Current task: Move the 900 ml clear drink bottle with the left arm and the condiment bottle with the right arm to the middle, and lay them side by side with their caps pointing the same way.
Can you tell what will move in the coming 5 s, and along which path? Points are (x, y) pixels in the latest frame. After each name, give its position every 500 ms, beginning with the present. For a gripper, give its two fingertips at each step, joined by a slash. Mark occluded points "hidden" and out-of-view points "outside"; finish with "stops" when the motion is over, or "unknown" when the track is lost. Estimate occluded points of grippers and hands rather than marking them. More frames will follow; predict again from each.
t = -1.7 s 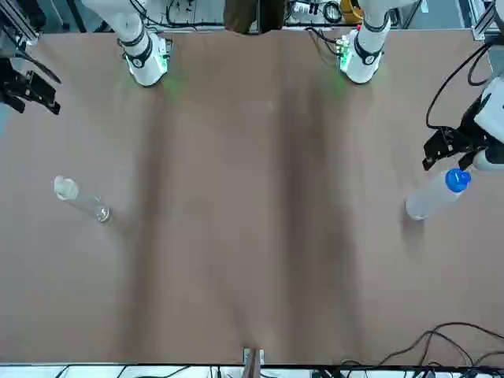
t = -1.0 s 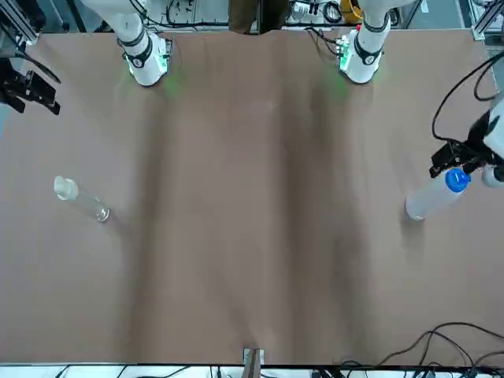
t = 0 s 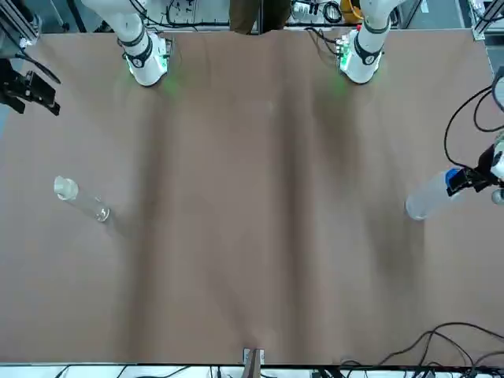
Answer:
translucent drink bottle with blue cap: (437, 195) (437, 195) (437, 195) (437, 195) (437, 195) (415, 195) (377, 195) (340, 195) (318, 192) (312, 194) (311, 200)
clear condiment bottle with white cap: (81, 199) (81, 199) (81, 199) (81, 199) (81, 199) (81, 200) (81, 200) (81, 201) (97, 199) (128, 194) (163, 192)
left gripper: (58, 114)/(22, 113) (60, 144)/(28, 143) (64, 170)/(34, 170) (69, 174)/(41, 175) (72, 179)/(45, 181) (72, 182)/(48, 184) (71, 184)/(51, 184) (70, 186)/(55, 185) (86, 184)/(72, 184) (121, 177)/(108, 177) (159, 175)/(147, 179)
right gripper: (449, 195)/(477, 191) (448, 193)/(475, 190) (446, 191)/(473, 188) (444, 189)/(470, 186) (444, 188)/(467, 185) (424, 184)/(440, 187) (389, 177)/(397, 191) (354, 171)/(355, 195) (335, 165)/(337, 195) (327, 169)/(333, 201) (322, 178)/(330, 208)

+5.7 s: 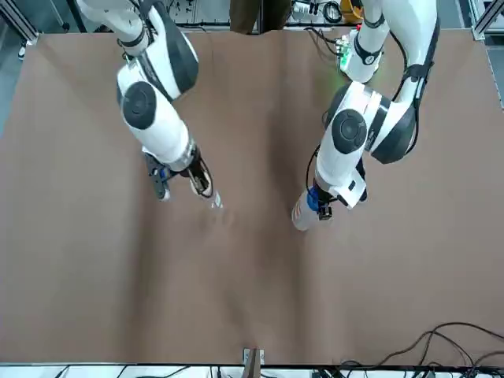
clear condiment bottle with white cap: (206, 192) (223, 193) (229, 192) stops
left gripper: (206, 180)/(197, 190) (223, 183)/(217, 192) (231, 181)/(224, 190) (232, 181)/(225, 190) (232, 183)/(225, 192) (235, 183)/(228, 191) (235, 184)/(229, 195) (235, 183)/(230, 194) (237, 179)/(229, 187) (234, 172)/(224, 182) (235, 166)/(222, 170)
right gripper: (313, 191)/(324, 218) (308, 188)/(318, 216) (307, 187)/(317, 216) (306, 184)/(318, 220) (309, 176)/(324, 220) (346, 183)/(344, 216) (380, 193)/(367, 215) (342, 183)/(333, 199) (298, 180)/(312, 200) (290, 185)/(318, 195) (290, 185)/(318, 195)

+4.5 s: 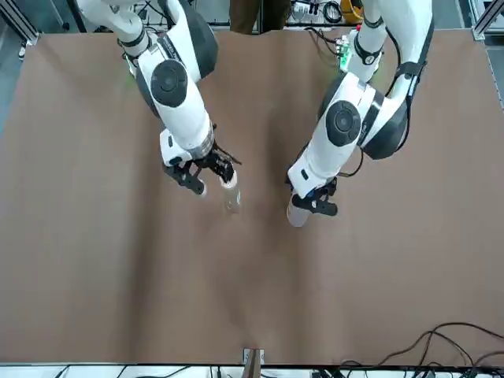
translucent drink bottle with blue cap: (302, 201) (302, 201) (302, 201) (303, 204) (304, 207) (306, 213) (307, 218) (304, 222) stops
left gripper: (234, 172)/(224, 182) (235, 166)/(222, 170) (240, 159)/(218, 167) (235, 159)/(218, 172) (230, 160)/(219, 178) (230, 165)/(222, 185) (230, 171)/(226, 192) (230, 174)/(228, 192) (230, 174)/(230, 190) stops
right gripper: (290, 185)/(318, 195) (290, 185)/(318, 195) (291, 185)/(318, 195) (293, 187)/(318, 197) (296, 189)/(317, 200) (301, 193)/(316, 213) (306, 197)/(314, 227) (306, 201)/(316, 231) (307, 200)/(317, 236) (320, 195)/(325, 234) (353, 188)/(347, 217)

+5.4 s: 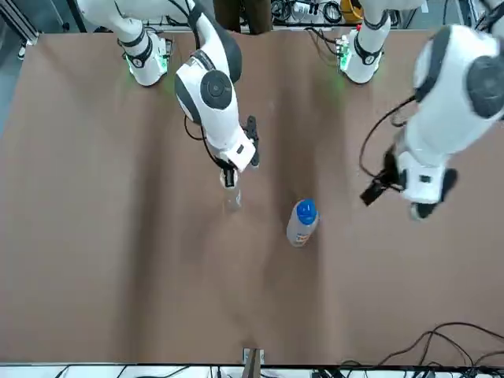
clear condiment bottle with white cap: (231, 191) (234, 199) (236, 206) (240, 215) stops
left gripper: (229, 173)/(229, 187) (236, 179)/(225, 189) (240, 186)/(223, 193) (245, 197)/(228, 203) (249, 203)/(231, 209) (250, 204)/(231, 211) (251, 203)/(229, 212) (241, 197)/(215, 207) (222, 187)/(193, 199) (152, 165)/(119, 170) (84, 138)/(47, 137)
right gripper: (380, 183)/(365, 204) (404, 181)/(389, 197) (427, 178)/(442, 180) (439, 168)/(475, 163) (438, 162)/(474, 158) (425, 162)/(460, 160) (421, 165)/(456, 165) (423, 169)/(459, 169) (424, 172)/(460, 173) stops

